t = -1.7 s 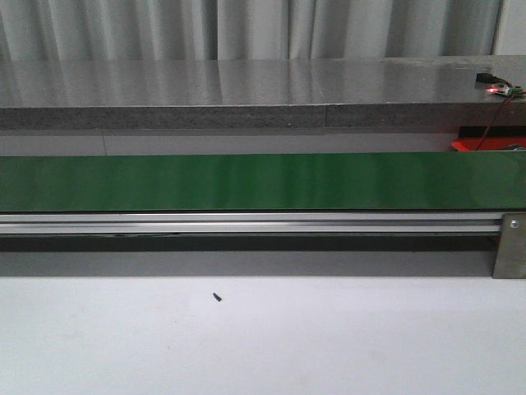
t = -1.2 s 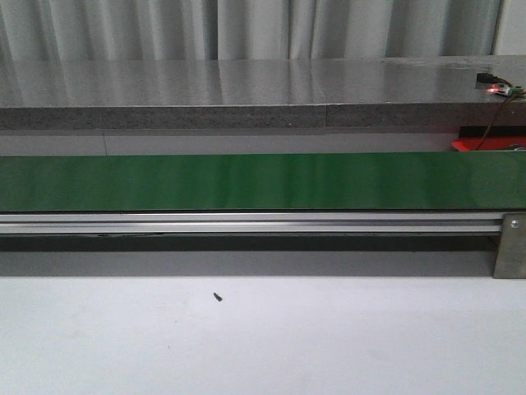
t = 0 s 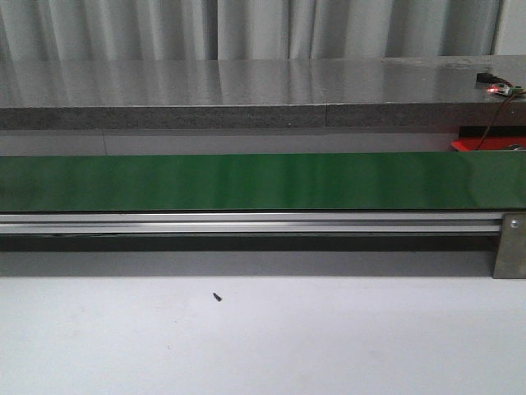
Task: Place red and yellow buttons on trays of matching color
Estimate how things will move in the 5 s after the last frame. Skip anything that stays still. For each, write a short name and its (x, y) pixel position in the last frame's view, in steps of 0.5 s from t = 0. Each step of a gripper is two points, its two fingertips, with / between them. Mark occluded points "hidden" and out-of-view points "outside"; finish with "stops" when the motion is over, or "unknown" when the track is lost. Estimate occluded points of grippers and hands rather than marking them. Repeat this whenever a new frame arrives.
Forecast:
yellow push button: hidden hidden hidden (2, 160) (6, 155) (15, 150) (32, 149) (52, 149) (74, 149) (99, 149) (124, 149)

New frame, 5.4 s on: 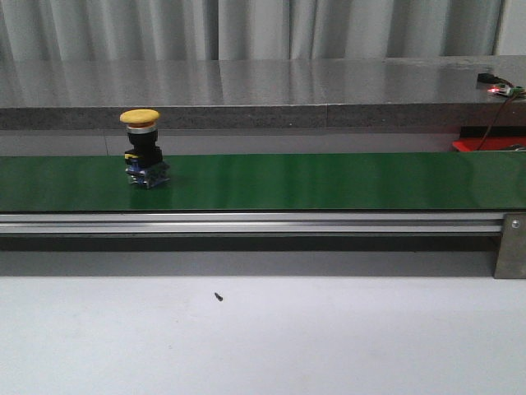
yellow push button: (145, 149) (162, 148) (184, 148) (206, 148) (229, 148) (252, 147) (275, 147) (302, 146) (321, 146) (421, 81) hidden
red push button: hidden hidden hidden hidden hidden (5, 161) (17, 154) (40, 154) (64, 154) (83, 153) (104, 153)
robot's right gripper: outside outside outside outside outside (369, 31)/(420, 39) (287, 95)/(334, 87) (268, 127)/(313, 117) (287, 132)/(310, 127) (386, 65)/(411, 63) outside

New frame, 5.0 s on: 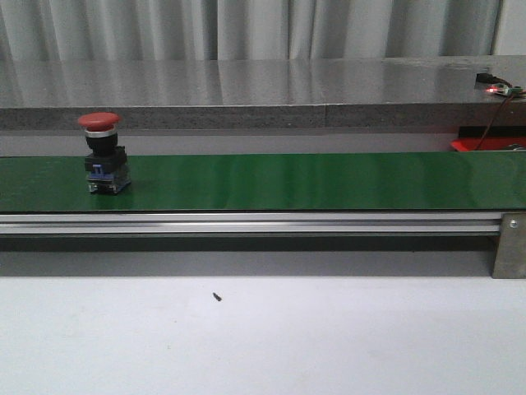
red push button: (104, 153) (127, 153) (147, 153) (168, 153) (188, 153) (207, 152) (228, 152) (251, 152) (273, 151) (296, 151) (315, 150)
robot's right gripper: outside outside outside outside outside outside outside (429, 90)/(465, 80) (359, 127)/(391, 115) (306, 132)/(336, 122) (291, 139)/(320, 130)

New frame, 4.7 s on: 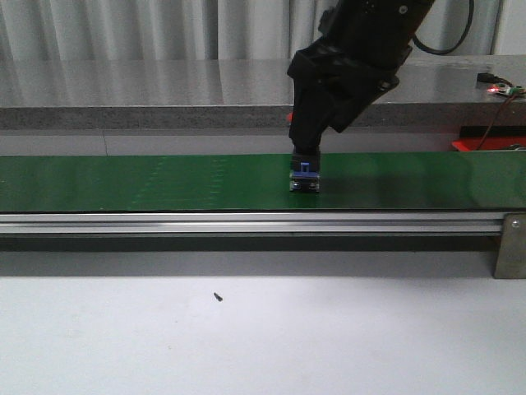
red push button: (306, 151) (322, 149) (387, 107) hidden hidden hidden hidden hidden hidden hidden hidden
robot's right gripper: (295, 134)/(326, 124) (294, 139)/(315, 132) (336, 98)/(358, 93) (499, 74)/(524, 73) outside outside outside outside (509, 40)/(509, 40) outside outside

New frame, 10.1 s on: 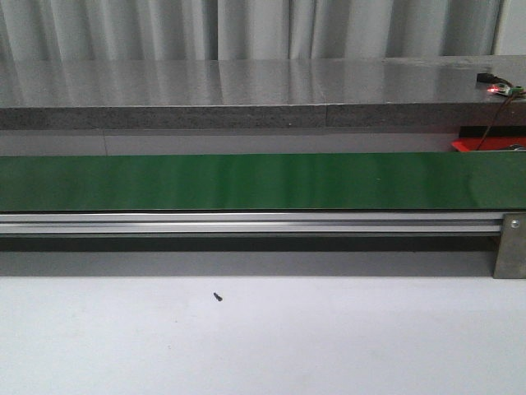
red push button: hidden hidden hidden hidden hidden hidden (4, 155) (15, 150) (30, 150) (47, 150) (59, 150)

